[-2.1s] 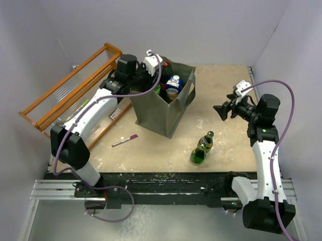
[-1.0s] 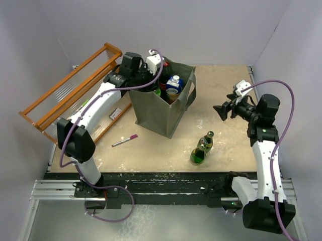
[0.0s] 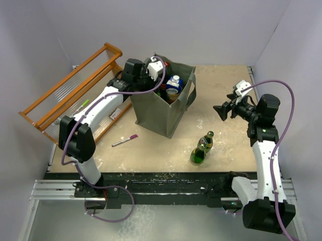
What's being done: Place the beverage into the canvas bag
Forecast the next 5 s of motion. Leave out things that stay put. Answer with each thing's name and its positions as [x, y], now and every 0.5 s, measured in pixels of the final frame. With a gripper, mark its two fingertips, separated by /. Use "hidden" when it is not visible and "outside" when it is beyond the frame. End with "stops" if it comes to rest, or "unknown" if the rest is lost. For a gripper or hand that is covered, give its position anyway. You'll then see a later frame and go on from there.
green glass bottle with printed label: [206, 143] [206, 143] [206, 143] [206, 143] [206, 143] [206, 143] [205, 142] [206, 140] [207, 124] [209, 97] [202, 78]
robot's left gripper: [155, 87]/[159, 90] [153, 84]/[159, 91] [149, 74]/[158, 85] [150, 74]/[158, 91] [151, 82]/[157, 100] [153, 86]/[158, 104] [156, 88]/[159, 107] [158, 93]/[160, 112] [163, 93]/[163, 112] [165, 97]/[165, 111] [166, 105]/[166, 109]
robot's right gripper: [214, 106]/[226, 95] [214, 106]/[227, 95] [214, 108]/[227, 97] [216, 123]/[226, 109] [209, 141]/[213, 126] [207, 140]/[209, 130] [206, 137]/[208, 132] [207, 136]/[209, 131] [210, 121]/[213, 116] [213, 93]/[218, 88] [211, 66]/[216, 60]

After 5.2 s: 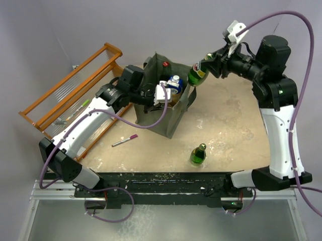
green glass bottle with printed label: [199, 72] [174, 75] [173, 86] [172, 91] [171, 94] [171, 95] [171, 97] [171, 99] [171, 101] [170, 102] [169, 105]
robot's left gripper: [167, 109]/[167, 109] [169, 110]/[169, 110] [171, 111]/[171, 111] [170, 112]/[170, 112] [170, 112]/[170, 113] [168, 105]/[169, 115] [155, 93]/[158, 110] [150, 88]/[156, 105] [147, 85]/[154, 103] [153, 86]/[155, 103] [157, 102]/[157, 109]
robot's right gripper: [202, 61]/[207, 55] [173, 62]/[177, 57] [169, 71]/[172, 66] [170, 71]/[173, 66] [168, 78]/[171, 73] [167, 86]/[170, 81] [167, 88]/[169, 83] [169, 91]/[172, 87] [167, 93]/[170, 89] stops

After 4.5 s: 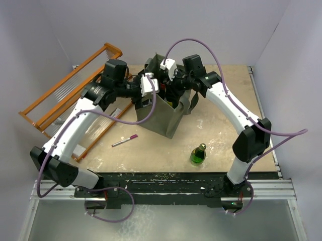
green glass bottle with printed label: [170, 102] [169, 105] [169, 108] [168, 111] [168, 112] [168, 112] hidden hidden hidden hidden hidden
robot's left gripper: [152, 85]/[155, 103] [157, 101]/[157, 108] [156, 114]/[156, 116] [157, 117]/[156, 119] [157, 117]/[156, 119] [155, 113]/[152, 124] [152, 103]/[150, 118] [153, 102]/[150, 117] [159, 102]/[158, 108] [159, 118]/[159, 119] [159, 120]/[158, 121]
robot's right gripper: [166, 95]/[168, 91] [166, 95]/[169, 91] [167, 102]/[169, 97] [167, 106]/[169, 102] [169, 105]/[171, 100] [169, 106]/[171, 102] [169, 108]/[170, 103] stops

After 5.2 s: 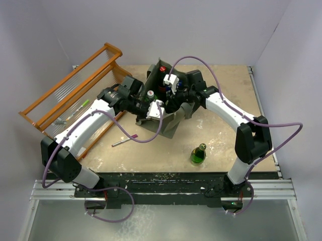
robot's left gripper: [159, 119]/[158, 121] [158, 118]/[158, 120] [158, 117]/[157, 119] [158, 117]/[157, 119] [157, 120]/[156, 123] [157, 122]/[156, 124] [157, 120]/[156, 124] [160, 113]/[158, 124] [157, 101]/[156, 118] stops
robot's right gripper: [166, 108]/[168, 103] [167, 108]/[169, 103] [166, 110]/[169, 101] [166, 109]/[170, 99] [167, 108]/[170, 98] [165, 105]/[170, 95] [167, 95]/[172, 84] [188, 95]/[196, 81] [198, 127]/[204, 113] [205, 147]/[207, 131] [206, 152]/[207, 137]

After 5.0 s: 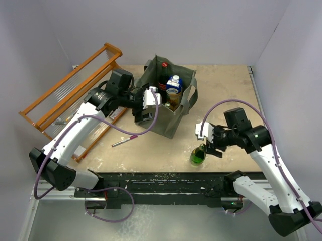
green glass bottle with gold cap: [198, 155] [198, 155] [198, 155] [198, 155] [199, 149] [198, 131] [196, 107] [188, 93] [177, 86] [167, 85] [158, 95]
robot's left gripper: [155, 100]/[154, 118] [153, 101]/[153, 119] [153, 101]/[153, 119] [153, 101]/[153, 119] [152, 99]/[152, 118] [154, 93]/[155, 112] [157, 95]/[157, 111] [157, 95]/[157, 108] [155, 101]/[155, 107] [150, 115]/[150, 116] [149, 123]/[149, 123]
robot's right gripper: [205, 152]/[206, 137] [200, 155]/[199, 143] [199, 154]/[198, 144] [199, 151]/[199, 146] [200, 148]/[200, 142] [198, 126]/[199, 120] [194, 93]/[198, 87] [185, 75]/[189, 69] [173, 63]/[177, 57] [160, 68]/[164, 63] [152, 78]/[155, 73]

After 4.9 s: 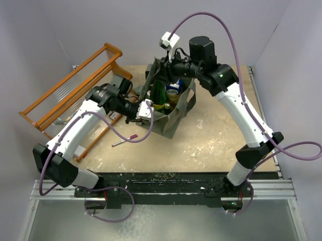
green glass bottle with gold cap: [159, 94] [157, 100] [158, 104] [158, 107] [157, 108] [157, 109] [156, 110] hidden hidden hidden hidden
robot's left gripper: [149, 123]/[149, 123] [149, 124]/[149, 124] [149, 125]/[149, 126] [151, 123]/[151, 123] [152, 117]/[152, 117] [152, 115]/[152, 115] [150, 113]/[150, 113] [150, 112]/[150, 112] [149, 117]/[149, 117] [148, 119]/[148, 120] [146, 118]/[146, 120]
robot's right gripper: [153, 76]/[156, 72] [149, 83]/[152, 78] [151, 92]/[154, 88] [153, 95]/[155, 90] [154, 100]/[156, 95] [150, 102]/[153, 98] [148, 105]/[151, 101] [148, 116]/[150, 112] stops

